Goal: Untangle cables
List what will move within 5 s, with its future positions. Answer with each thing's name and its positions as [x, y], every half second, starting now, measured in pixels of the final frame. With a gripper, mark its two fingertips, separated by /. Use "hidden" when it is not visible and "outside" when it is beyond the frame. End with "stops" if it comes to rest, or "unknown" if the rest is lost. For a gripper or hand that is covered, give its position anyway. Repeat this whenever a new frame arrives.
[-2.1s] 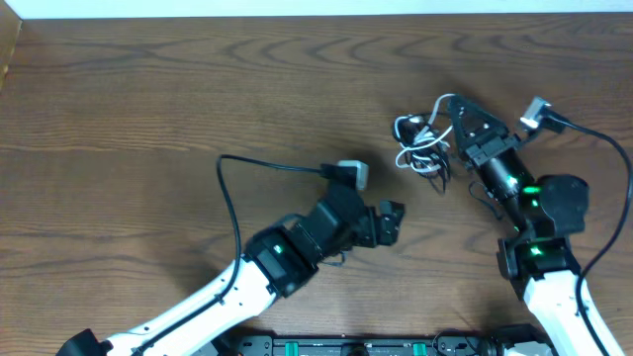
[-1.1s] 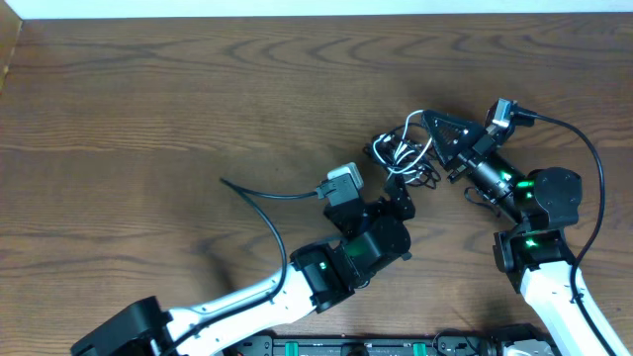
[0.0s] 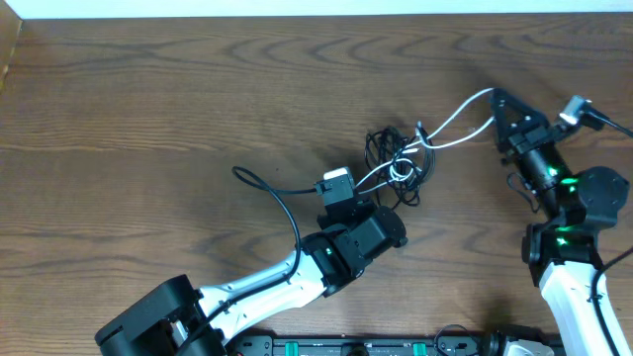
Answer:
white cable: [422, 146] [369, 189] [373, 191] [393, 186] [393, 187] [390, 186] [385, 182] [358, 136] [337, 122] [334, 112] [330, 110]
black cable: [398, 164] [371, 176] [372, 179] [387, 181] [386, 181] [382, 178] [376, 171] [356, 143] [331, 131] [328, 114] [324, 112]
robot's left gripper: [362, 190]/[363, 190] [321, 196]/[322, 195] [325, 193]/[327, 192] [366, 175]/[379, 173] [350, 182]/[392, 179] [361, 193]/[385, 187] [374, 186]/[377, 185] [363, 135]/[366, 135] [344, 120]/[347, 119] [347, 111]/[351, 111] [337, 106]/[341, 105]
robot's right gripper: [497, 92]/[497, 92] [537, 101]/[537, 101] [509, 99]/[510, 107] [478, 110]/[480, 120] [474, 116]/[476, 126] [474, 117]/[476, 127] [469, 118]/[471, 129] [427, 127]/[426, 136] [392, 148]/[391, 156] stops

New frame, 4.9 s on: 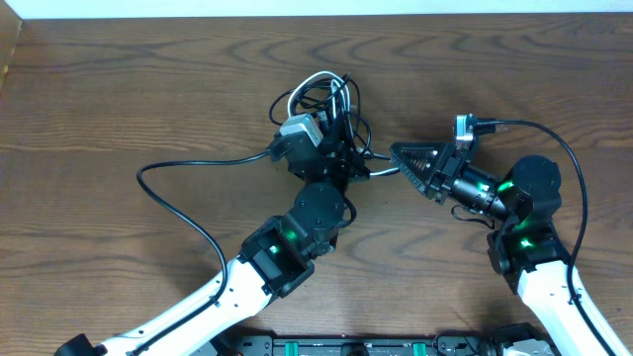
white cable: [332, 112] [322, 106] [321, 109] [312, 119] [322, 140] [355, 167] [368, 181] [373, 173] [373, 151] [369, 135] [361, 129]
black cable: [326, 114] [318, 107] [317, 110] [308, 122] [318, 143] [351, 168] [364, 180] [365, 175] [361, 157] [359, 145] [353, 142]
robot's left gripper: [343, 109]/[346, 108] [333, 102]/[336, 101] [333, 106]/[336, 105] [318, 115]/[321, 113] [319, 127]/[320, 125] [356, 148]/[358, 147] [367, 165]/[369, 163] [361, 160]/[362, 158] [367, 131]/[366, 128] [350, 122]/[349, 120] [351, 118]/[350, 116]
robot's right gripper: [393, 147]/[392, 155] [392, 147]/[392, 155] [392, 147]/[392, 155] [398, 137]/[397, 137] [399, 139]/[401, 130] [399, 139]/[402, 128] [399, 137]/[403, 127] [399, 137]/[403, 127] [396, 140]/[405, 125] [394, 142]/[405, 125] [375, 145]/[383, 133]

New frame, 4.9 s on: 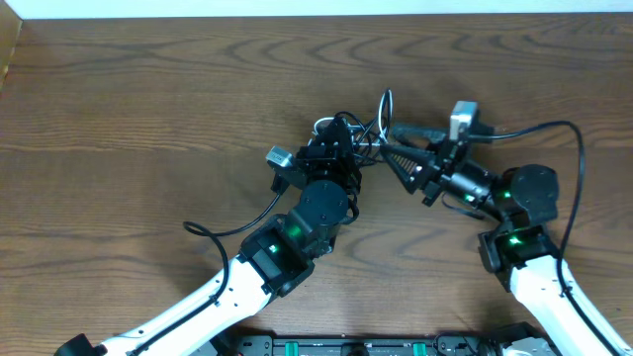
white cable: [361, 125] [359, 148] [357, 172] [336, 179] [317, 185] [323, 179] [346, 160] [357, 146] [364, 144] stops
black cable: [353, 137] [351, 159] [348, 180] [335, 182] [324, 184] [328, 180] [348, 163] [353, 153] [354, 152] [356, 155] [359, 159]
robot's left gripper: [349, 117]/[347, 115] [356, 119]/[355, 117] [346, 162]/[346, 160] [297, 194]/[298, 190] [302, 188]/[303, 183] [312, 178]/[313, 172] [335, 150]/[335, 149] [342, 134]/[341, 133] [348, 134]/[348, 133] [357, 138]/[357, 136] [357, 142]/[357, 140]
robot's right gripper: [380, 145]/[389, 132] [382, 131]/[383, 130] [424, 112]/[424, 112] [474, 115]/[474, 115] [457, 119]/[457, 119] [441, 121]/[441, 121] [425, 121]/[425, 122] [389, 129]/[391, 133] [373, 137]/[377, 141] [367, 141]/[369, 142] [374, 135]/[374, 135]

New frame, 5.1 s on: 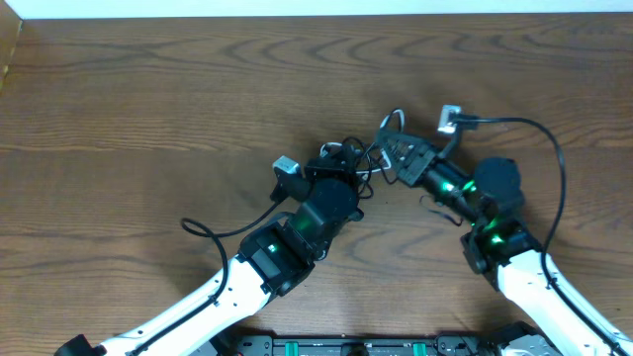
white cable: [368, 148] [378, 156] [296, 183] [303, 169] [349, 142] [352, 132] [354, 124] [353, 124] [358, 126] [368, 138] [388, 149]
black cable: [360, 160] [347, 168] [289, 174] [298, 165] [343, 148] [346, 139] [349, 133] [347, 133] [349, 137] [358, 144] [369, 161]
robot's left gripper: [355, 147]/[355, 146] [313, 164]/[314, 163] [259, 179]/[260, 177] [307, 149]/[307, 147] [327, 128]/[327, 127] [330, 117]/[329, 116] [331, 110]/[331, 109] [331, 111]/[331, 109] [340, 112]/[340, 111] [353, 116]/[352, 115] [351, 137]/[351, 135]
robot's right gripper: [385, 130]/[385, 130] [440, 117]/[440, 117] [447, 116]/[447, 116] [430, 115]/[433, 120] [394, 121]/[400, 124] [381, 127]/[387, 129] [378, 128]/[385, 129] [367, 135]/[375, 132] [361, 141]/[373, 131] [381, 128]/[381, 128] [444, 115]/[444, 115]

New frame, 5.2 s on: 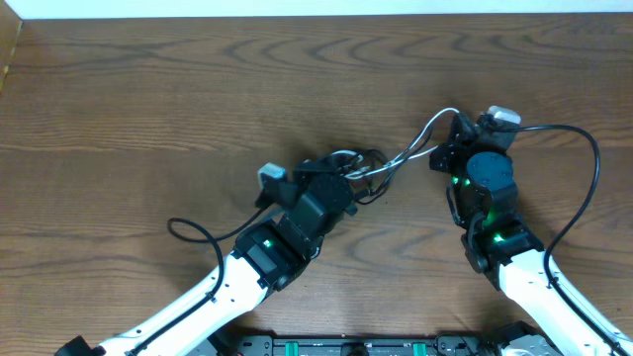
white cable: [398, 153] [398, 159] [395, 161] [398, 160] [402, 159] [408, 159] [414, 160] [408, 152] [401, 144] [387, 136] [363, 127]
black cable: [373, 170] [371, 170] [389, 161] [392, 160] [395, 159] [399, 161] [405, 167] [398, 163] [391, 158] [379, 152] [359, 144]
robot's left gripper: [332, 157]/[332, 156] [271, 203]/[277, 175] [276, 214]/[285, 170] [305, 183]/[326, 146] [330, 175]/[361, 147] [349, 181]/[379, 155] [355, 172]/[397, 166] [359, 173]/[404, 175] [371, 175]/[389, 176] [340, 172]/[342, 172] [327, 157]/[329, 157]
robot's right gripper: [460, 117]/[460, 117] [468, 117]/[468, 117] [449, 116]/[449, 116] [442, 116]/[442, 116] [437, 117]/[437, 117] [436, 117]/[437, 117] [436, 117]/[437, 117] [436, 117]/[438, 117] [436, 117]/[437, 117] [441, 115]/[441, 115] [426, 118]/[431, 120]

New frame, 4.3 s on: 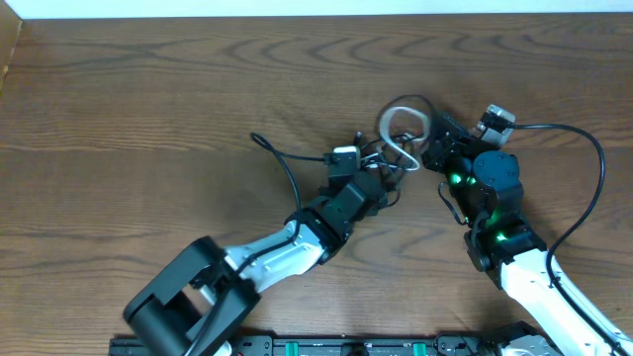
white cable: [397, 139] [373, 131] [349, 122] [325, 113] [328, 121] [333, 123] [349, 119] [366, 123] [374, 127] [384, 130] [387, 138]
black cable: [387, 155] [367, 147] [347, 139] [327, 131] [330, 138] [334, 141] [352, 137] [366, 136] [374, 141] [384, 145] [387, 157]
robot's left gripper: [364, 175]/[366, 175] [329, 161]/[331, 161] [325, 155]/[326, 154] [328, 139]/[329, 137] [328, 141]/[328, 140] [331, 142]/[331, 141] [350, 136]/[351, 135] [362, 131]/[363, 130] [371, 136]/[372, 135] [381, 142]/[382, 141] [391, 160]/[392, 159]
robot's right gripper: [437, 116]/[438, 116] [435, 116]/[438, 117] [417, 120]/[423, 124] [415, 121]/[421, 125] [415, 121]/[420, 125] [419, 123]/[419, 123] [420, 122]/[420, 123] [408, 125]/[411, 127] [405, 125]/[411, 129] [401, 125]/[411, 131] [408, 128]/[408, 128]

